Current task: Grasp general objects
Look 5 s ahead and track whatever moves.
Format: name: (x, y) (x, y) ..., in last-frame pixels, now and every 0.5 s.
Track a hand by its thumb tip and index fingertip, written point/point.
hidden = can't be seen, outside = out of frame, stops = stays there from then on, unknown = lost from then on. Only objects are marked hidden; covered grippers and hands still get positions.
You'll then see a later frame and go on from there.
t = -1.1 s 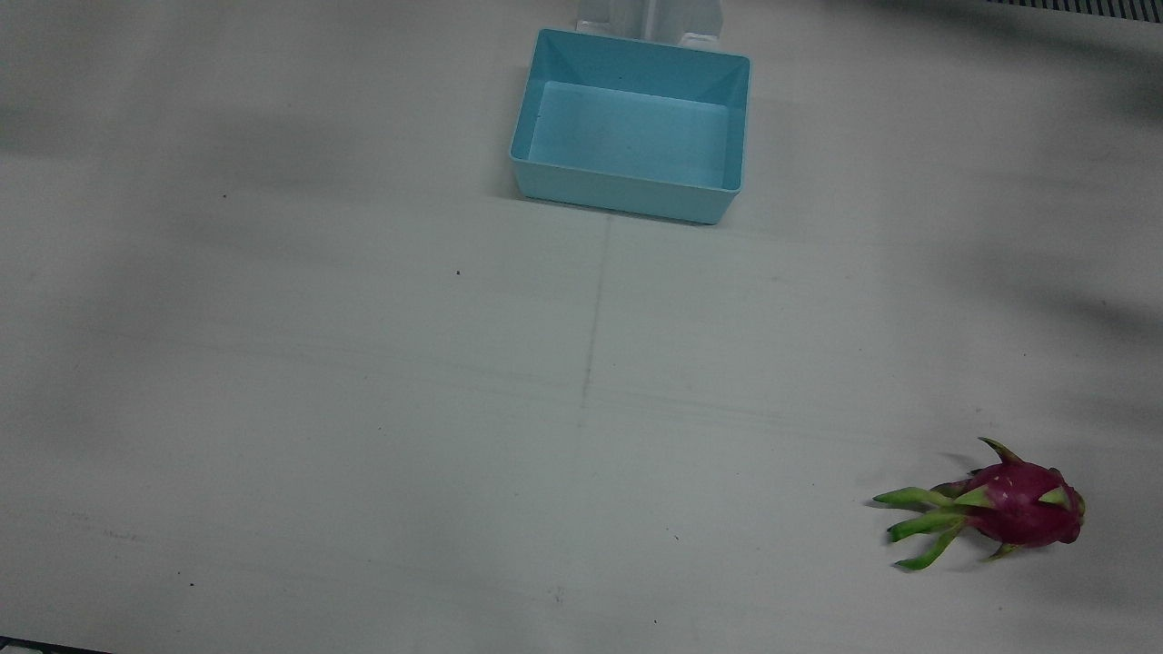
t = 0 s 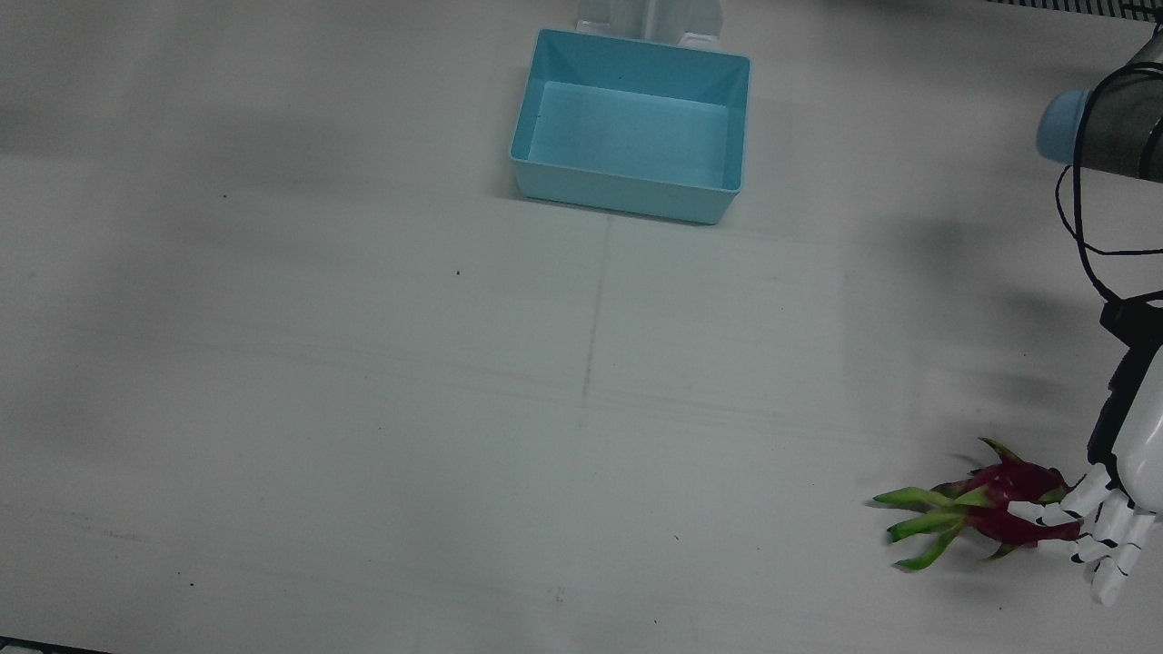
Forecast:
pink dragon fruit with green leaves: (996, 507) (996, 507) (996, 507) (995, 507) (992, 506) (991, 502) (992, 495) (991, 485) (989, 476) (924, 393) (816, 261)
white five-fingered robot hand: (1121, 438)/(1101, 601) (1111, 448)/(1106, 621) (1071, 442)/(1072, 620) (1038, 439)/(1042, 619) (1032, 444)/(1025, 618) (1028, 446)/(1007, 613) (1027, 445)/(988, 599) (1019, 431)/(1003, 578) (1012, 416)/(1020, 557) (952, 340)/(945, 469) (859, 222)/(808, 336)

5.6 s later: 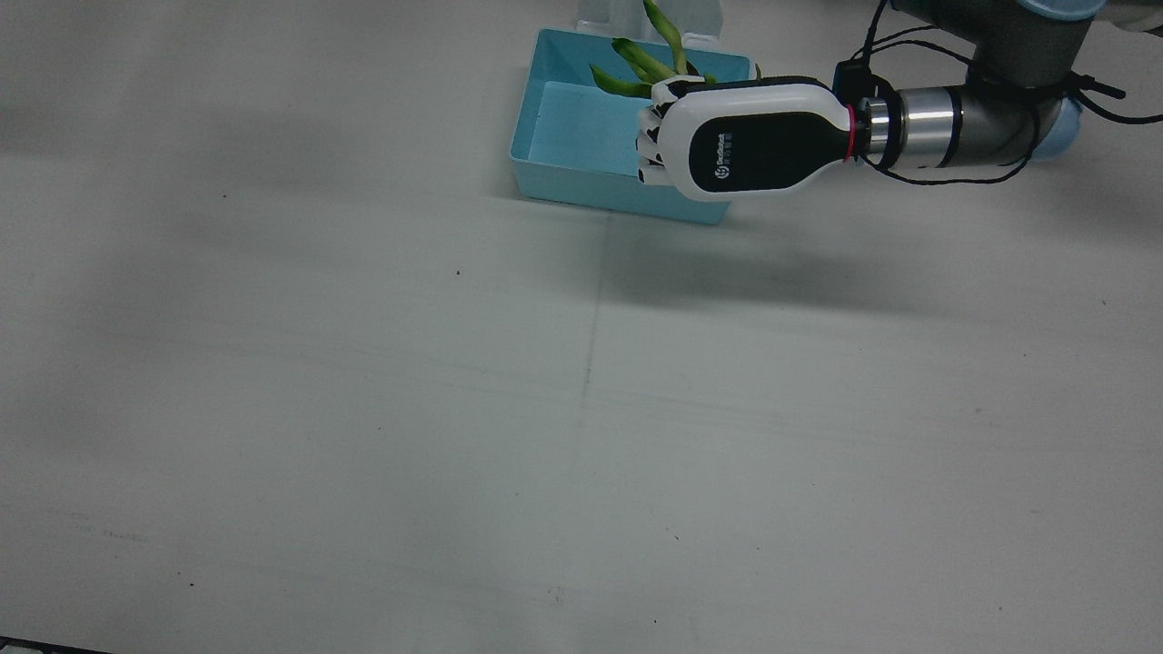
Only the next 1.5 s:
pink dragon fruit with green leaves: (687, 102) (677, 102) (667, 102) (656, 102)
white five-fingered robot hand: (747, 80)/(643, 176) (728, 95)/(612, 143) (709, 111)/(581, 109) (689, 127)/(550, 76)

